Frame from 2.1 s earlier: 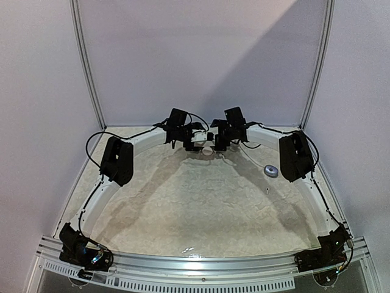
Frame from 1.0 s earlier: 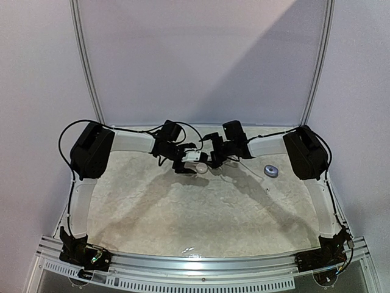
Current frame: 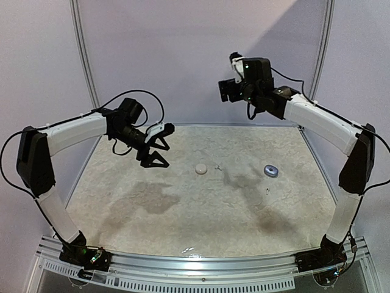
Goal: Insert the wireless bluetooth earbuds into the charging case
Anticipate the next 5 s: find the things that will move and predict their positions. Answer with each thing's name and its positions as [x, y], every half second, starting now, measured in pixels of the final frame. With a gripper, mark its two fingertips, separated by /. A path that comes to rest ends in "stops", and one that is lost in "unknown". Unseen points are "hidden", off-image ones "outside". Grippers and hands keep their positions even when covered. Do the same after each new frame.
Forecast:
pink charging case: [201, 169] [201, 169] [201, 169] [201, 169] [212, 172] [216, 173] [216, 173] [216, 173] [216, 173] [219, 173] [220, 173]
robot's left gripper: [169, 149]/[168, 166] [163, 149]/[171, 159] [160, 150]/[170, 159] [161, 149]/[170, 159] [161, 148]/[171, 158] [162, 147]/[171, 157] [162, 147]/[171, 157] [161, 148]/[171, 159] stops
robot's right gripper: [220, 87]/[244, 81] [186, 119]/[203, 111] [184, 151]/[199, 157] [188, 146]/[199, 155] [193, 158]/[202, 171] [194, 153]/[202, 166] [202, 143]/[225, 148] [207, 169]/[228, 168] [207, 177]/[229, 175] [213, 176]/[226, 175] [215, 177]/[226, 175]

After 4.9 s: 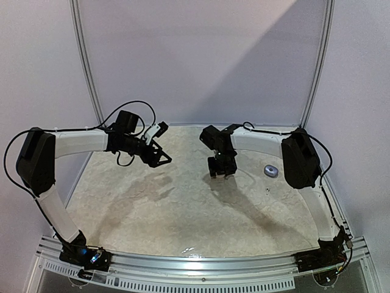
pink charging case: [220, 173] hidden hidden hidden hidden hidden [163, 115] [162, 115] [163, 115] [164, 114] [165, 120]
robot's left gripper: [161, 150]/[170, 160] [162, 151]/[170, 161] [164, 128]/[166, 138] [170, 122]/[173, 132] [174, 125]/[175, 130] [175, 130]/[175, 133] [169, 118]/[168, 122] stops
robot's right gripper: [214, 176]/[225, 175] [214, 180]/[225, 176] [191, 146]/[201, 133] [177, 136]/[184, 120] [172, 139]/[177, 122] [171, 139]/[180, 113] [181, 141]/[196, 117] [185, 124]/[191, 115] [171, 117]/[175, 111] [166, 116]/[168, 113] [167, 117]/[168, 114]

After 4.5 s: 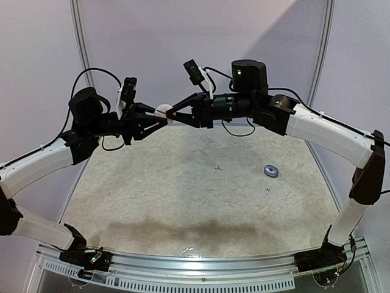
pink charging case: [164, 114] [165, 120] [167, 126] [169, 124] [169, 129] [168, 127] [168, 127] [168, 128] stops
robot's left gripper: [168, 117]/[167, 122] [168, 117]/[167, 122] [171, 123]/[169, 141] [172, 129]/[170, 140] [172, 131]/[170, 137] [172, 132]/[170, 139] [172, 132]/[171, 137] [172, 132]/[171, 137] [172, 135]/[171, 140] [172, 138]/[172, 142] [172, 138]/[171, 143]
robot's right gripper: [166, 116]/[168, 113] [167, 117]/[168, 114] [169, 126]/[171, 123] [170, 125]/[172, 121] [170, 129]/[172, 125] [169, 128]/[172, 123] [169, 128]/[172, 122] [167, 125]/[175, 116] [169, 117]/[178, 109] [166, 110]/[176, 101] [254, 137]/[265, 138]

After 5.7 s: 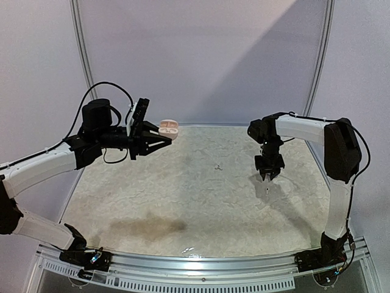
pink charging case: [168, 129] [168, 129] [168, 129] [168, 129] [168, 129] [168, 127] [171, 127] [173, 128] [173, 111] [170, 106] [170, 105]
pink earbud: [268, 191] [267, 191] [267, 191] [266, 193] [261, 183] [235, 148] [186, 108] [176, 114] [181, 103] [173, 104] [172, 104]
robot's left gripper: [171, 137]/[171, 141] [171, 136]/[171, 141] [171, 136]/[171, 140] [171, 136]/[171, 141] [171, 136]/[171, 141] [171, 128]/[171, 133] [176, 133]/[175, 138] [179, 133]/[178, 139] [175, 114]/[178, 119] [173, 109]/[177, 113] [173, 108]/[176, 112]
robot's right gripper: [264, 179]/[271, 179] [264, 189]/[269, 188] [264, 190]/[269, 190] [263, 192]/[267, 191] [262, 192]/[265, 191] [231, 128]/[233, 128] [184, 98]/[185, 97] [174, 110]/[175, 108] [180, 97]/[183, 97] [170, 98]/[173, 98] [171, 98]/[174, 99]

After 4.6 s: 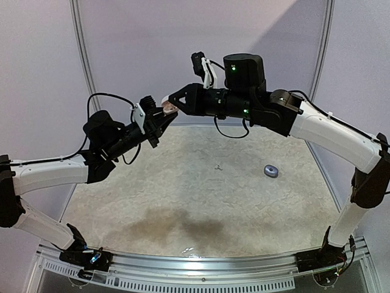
pink charging case: [170, 106] [170, 104] [170, 104] [170, 104] [170, 105] [173, 111] [179, 128] [182, 140] [181, 142] [180, 136] [177, 127]
pink earbud: [171, 105] [172, 104] [172, 106] [171, 106] [171, 107] [173, 113] [178, 130] hidden hidden hidden hidden
robot's left gripper: [173, 108]/[176, 113] [173, 108]/[176, 112] [173, 107]/[176, 112] [173, 107]/[176, 111] [173, 108]/[176, 113] [175, 113]/[178, 117] [182, 135]/[184, 140] [184, 147]/[184, 152] [184, 147]/[184, 152] [183, 141]/[184, 146] [178, 128]/[180, 133]
robot's right gripper: [170, 99]/[173, 99] [172, 98]/[175, 98] [171, 100]/[174, 101] [171, 100]/[174, 100] [169, 99]/[177, 100] [170, 101]/[178, 101] [175, 105]/[182, 100] [176, 135]/[181, 124] [174, 146]/[176, 139] [176, 135]/[177, 133] [173, 119]/[176, 118]

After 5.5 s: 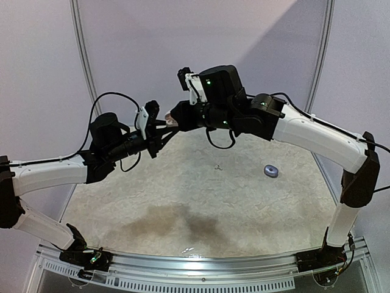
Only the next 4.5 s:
pink charging case: [174, 120] [177, 126] [180, 140] [181, 151] [181, 154] hidden [182, 155] [182, 155] [184, 150] [183, 140]
pink earbud: hidden [176, 127] [179, 141] [180, 150] hidden hidden hidden hidden hidden hidden
robot's left gripper: [175, 124]/[178, 127] [179, 129]/[181, 133] [183, 147]/[181, 152] [184, 156]/[182, 161] [185, 160]/[182, 165] [185, 160]/[183, 165] [185, 161]/[183, 166] [186, 160]/[184, 165] [186, 154]/[185, 160] [185, 144]/[185, 149]
robot's right gripper: [173, 114]/[175, 113] [167, 109]/[176, 107] [194, 137]/[193, 117] [185, 156]/[179, 143] [180, 160]/[173, 147] [179, 162]/[174, 154] [178, 160]/[175, 155] [181, 159]/[178, 151] [180, 154]/[180, 148] [179, 140]/[181, 136]

